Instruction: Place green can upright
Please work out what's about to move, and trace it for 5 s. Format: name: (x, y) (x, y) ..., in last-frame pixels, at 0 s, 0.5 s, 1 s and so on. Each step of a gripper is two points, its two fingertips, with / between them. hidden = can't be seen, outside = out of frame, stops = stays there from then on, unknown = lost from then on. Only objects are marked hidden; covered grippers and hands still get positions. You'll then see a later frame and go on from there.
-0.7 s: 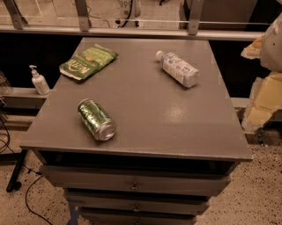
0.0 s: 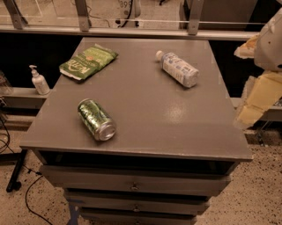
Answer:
green can: (97, 120) (97, 120) (97, 120) (97, 120) (97, 120) (97, 120) (97, 120) (97, 120) (99, 118) (102, 111) (105, 98)
robot gripper with yellow fingers: (238, 127)/(236, 53) (189, 126)/(199, 58) (141, 126)/(163, 63) (98, 126)/(130, 69) (76, 130)/(112, 79) (64, 134)/(106, 86) (63, 137)/(111, 91) (69, 137)/(113, 95) (81, 131)/(111, 101) (90, 121)/(109, 100) (93, 105)/(110, 87)

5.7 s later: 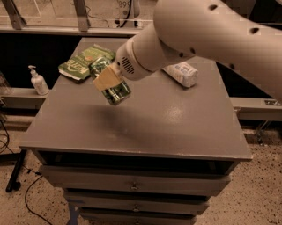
green can: (110, 81) (109, 74) (110, 70) (108, 65) (102, 59) (95, 66) (90, 75) (89, 83) (91, 89) (93, 90) (95, 91)
robot gripper with yellow fingers: (97, 85)/(111, 69) (95, 78)/(111, 61) (96, 73)/(112, 57) (95, 69)/(112, 53) (89, 63)/(109, 47) (85, 71)/(103, 53) (79, 82)/(99, 64) (79, 89)/(98, 71) (81, 95)/(99, 78) (85, 105)/(112, 78) (90, 115)/(125, 79)

